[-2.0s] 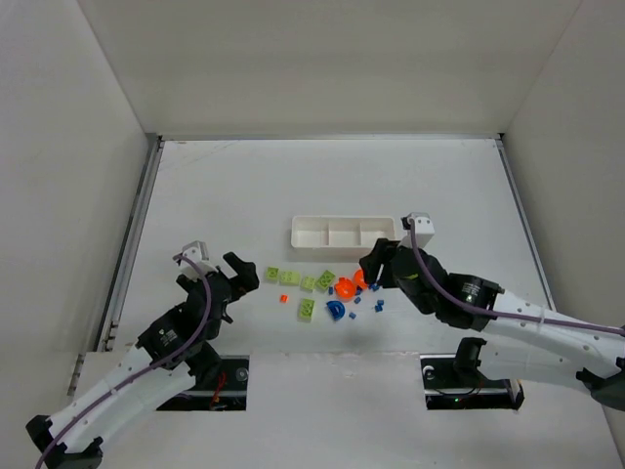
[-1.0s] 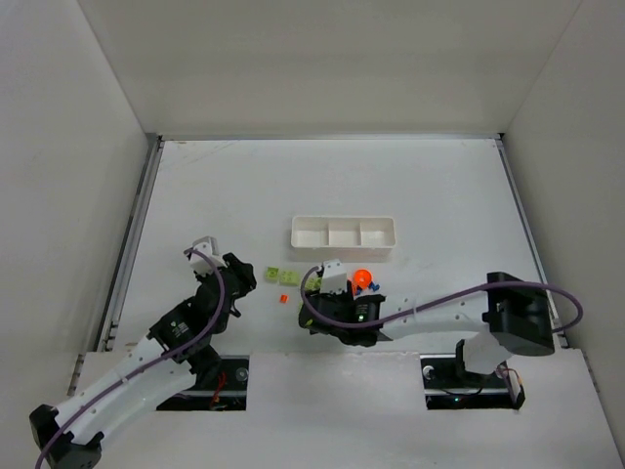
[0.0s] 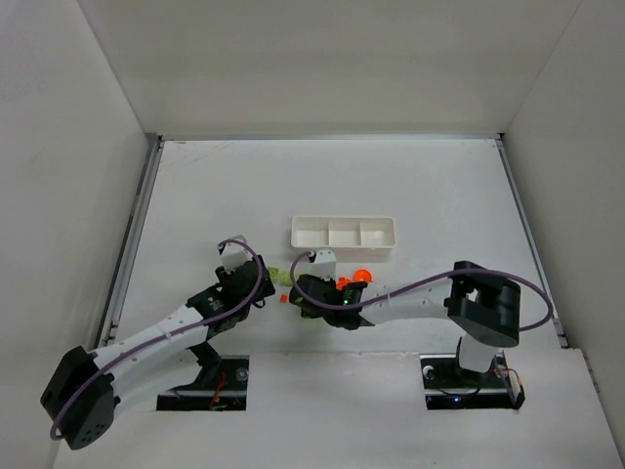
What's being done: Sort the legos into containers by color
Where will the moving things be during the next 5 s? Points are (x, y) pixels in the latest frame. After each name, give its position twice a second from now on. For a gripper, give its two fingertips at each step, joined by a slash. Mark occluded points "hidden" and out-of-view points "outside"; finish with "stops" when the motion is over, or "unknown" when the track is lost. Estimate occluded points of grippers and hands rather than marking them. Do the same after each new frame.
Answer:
long lime green brick: (308, 311) (342, 259) (376, 234) hidden hidden hidden (379, 237) stops
square lime green brick: (271, 274) hidden hidden hidden hidden hidden (305, 232) hidden hidden (377, 235) (377, 235)
robot's left gripper: (246, 284)/(267, 278) (255, 277)/(279, 273) (260, 275)/(282, 272) (262, 267)/(279, 263) (262, 272)/(278, 269) (262, 270)/(271, 268) (294, 233)/(304, 232) (371, 231)/(381, 232) (353, 229)/(371, 230) (284, 260)/(303, 259) (273, 272)/(294, 271)
robot's right gripper: (304, 301)/(314, 299) (351, 230)/(361, 232) (375, 218)/(389, 223) (369, 226)/(387, 230) (359, 231)/(377, 233) (344, 244)/(362, 245) (374, 249)/(378, 250) (405, 248)/(409, 250) (386, 260)/(392, 261) (322, 271)/(341, 268) (315, 275)/(335, 272)

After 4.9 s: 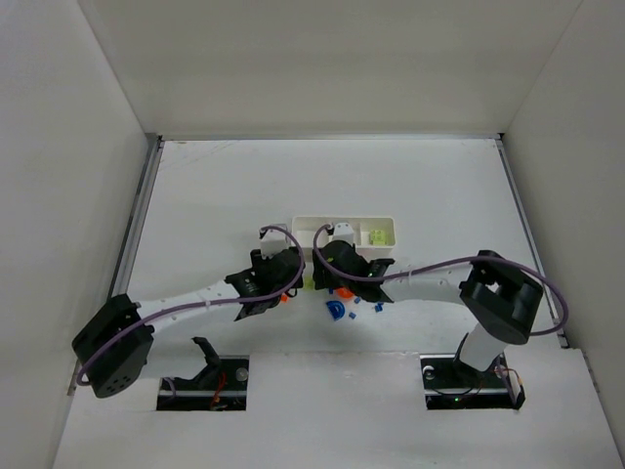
long lime green brick: hidden hidden (328, 276) (356, 245) (381, 237) (379, 231) (378, 230) hidden hidden (378, 230) (378, 230)
robot's left gripper: (273, 271)/(295, 270) (274, 275)/(296, 274) (275, 276)/(297, 275) (277, 275)/(297, 274) (277, 274)/(293, 273) (272, 266)/(288, 265) (352, 228)/(368, 230) (373, 226)/(389, 230) (367, 225)/(388, 229) (295, 226)/(309, 224) (252, 272)/(267, 268)
robot's right gripper: (315, 275)/(334, 272) (316, 277)/(336, 274) (318, 276)/(328, 275) (342, 238)/(352, 238) (378, 220)/(388, 223) (381, 216)/(395, 219) (414, 235)/(423, 239) (421, 233)/(436, 242) (420, 235)/(430, 241) (334, 269)/(350, 267) (300, 283)/(319, 279)

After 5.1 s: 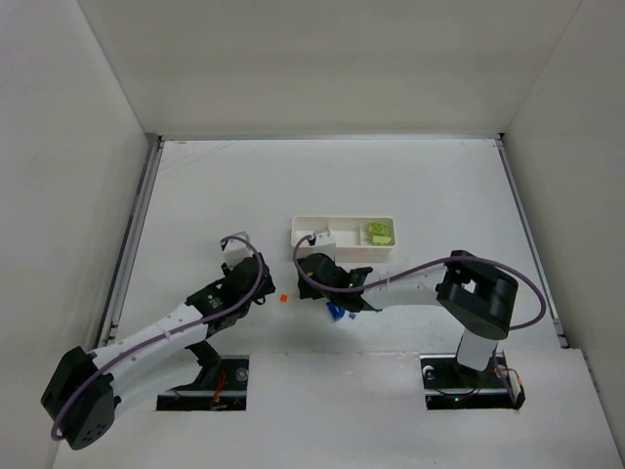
square lime green brick: hidden (291, 260) hidden hidden hidden hidden hidden (377, 229) stops
robot's left gripper: (253, 280)/(269, 276) (261, 296)/(278, 293) (246, 282)/(262, 275) (244, 283)/(259, 276) (243, 287)/(258, 280) (265, 296)/(284, 293) (269, 297)/(289, 296) (276, 295)/(288, 295) (285, 282)/(291, 282) (305, 232)/(311, 231) (300, 229)/(317, 228)
robot's right gripper: (300, 284)/(315, 281) (313, 260)/(318, 259) (290, 274)/(307, 269) (285, 267)/(302, 262) (290, 259)/(300, 257) (367, 222)/(377, 224) (371, 224)/(387, 227) (374, 225)/(386, 226) (360, 273)/(375, 272) (366, 274)/(377, 274) (367, 275)/(372, 275)

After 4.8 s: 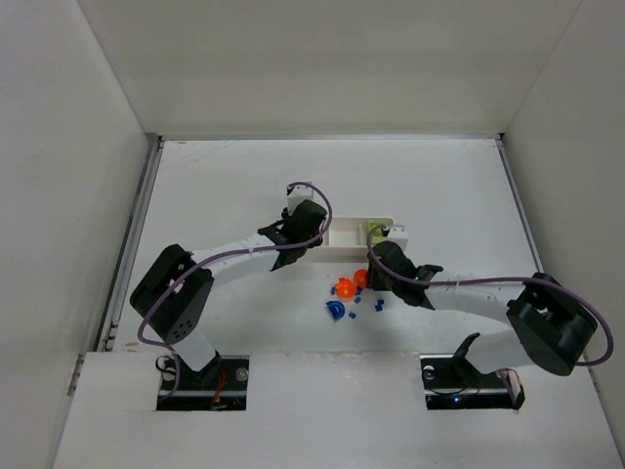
round orange piece: (362, 278) (359, 274) (342, 237) (322, 234) (316, 234) (312, 234) (312, 234) hidden hidden (312, 234) (312, 234)
blue arch piece: (336, 310) (336, 310) (336, 310) (336, 310) hidden hidden (329, 253) (338, 236) (346, 235) stops
robot's left gripper: (303, 233)/(313, 232) (300, 235)/(316, 235) (291, 277)/(306, 276) (313, 305)/(328, 307) (322, 310)/(342, 314) (328, 307)/(336, 308) (320, 285)/(327, 285) (331, 230)/(337, 229) (336, 228)/(347, 227) (319, 229)/(332, 229) (304, 276)/(317, 278)
robot's right gripper: (367, 276)/(375, 276) (367, 269)/(367, 269) (351, 234)/(351, 234) (324, 224)/(327, 224) (326, 226)/(338, 226) (340, 258)/(353, 258) (354, 285)/(361, 284) (351, 304)/(360, 302) (348, 314)/(357, 312) (346, 315)/(350, 314) (345, 306)/(346, 306)

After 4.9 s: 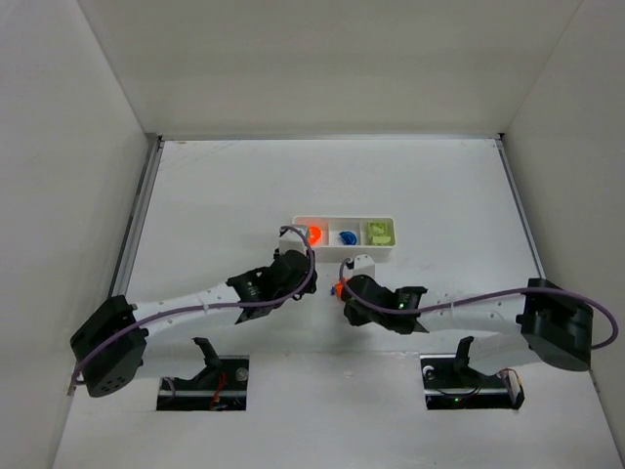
round orange piece: (345, 288) (345, 288) (346, 288) (348, 288) (349, 287) (348, 287) (346, 287) (345, 287) (343, 287) (341, 287) (331, 269)
tiny blue brick: (333, 290) hidden hidden hidden hidden (339, 268) hidden (332, 231) (332, 231) (332, 231) hidden
robot's left gripper: (302, 272)/(316, 274) (313, 288)/(327, 292) (319, 289)/(332, 292) (328, 288)/(339, 292) (330, 283)/(334, 285) (341, 229)/(346, 229) (336, 229)/(349, 231) (313, 240)/(327, 241) (289, 264)/(302, 264) (282, 272)/(294, 271) (286, 274)/(297, 274)
robot's right gripper: (346, 311)/(347, 310) (350, 239)/(351, 239) (342, 232)/(351, 231) (347, 243)/(356, 243) (357, 258)/(366, 257) (351, 280)/(359, 279) (352, 289)/(358, 287) (350, 279)/(355, 278) (346, 278)/(350, 277) (346, 284)/(347, 283) (346, 265)/(346, 265)

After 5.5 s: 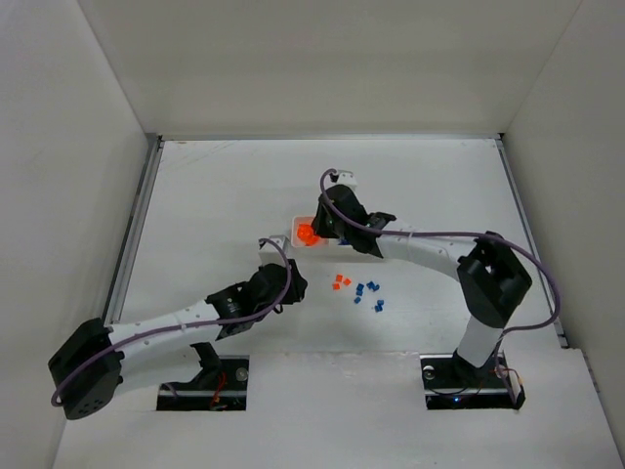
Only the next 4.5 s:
robot's left gripper: (296, 281)/(305, 281) (348, 303)/(360, 308) (351, 299)/(364, 305) (354, 296)/(359, 298) (345, 254)/(350, 255) (346, 231)/(354, 232) (325, 220)/(340, 220) (286, 229)/(300, 226) (266, 255)/(280, 252) (269, 263)/(283, 261)
robot's right gripper: (314, 224)/(318, 224) (358, 234)/(361, 235) (377, 252)/(385, 254) (379, 258)/(386, 260) (375, 267)/(380, 267) (351, 294)/(359, 293) (332, 289)/(341, 288) (330, 284)/(334, 284) (329, 278)/(331, 278) (325, 278)/(333, 276)

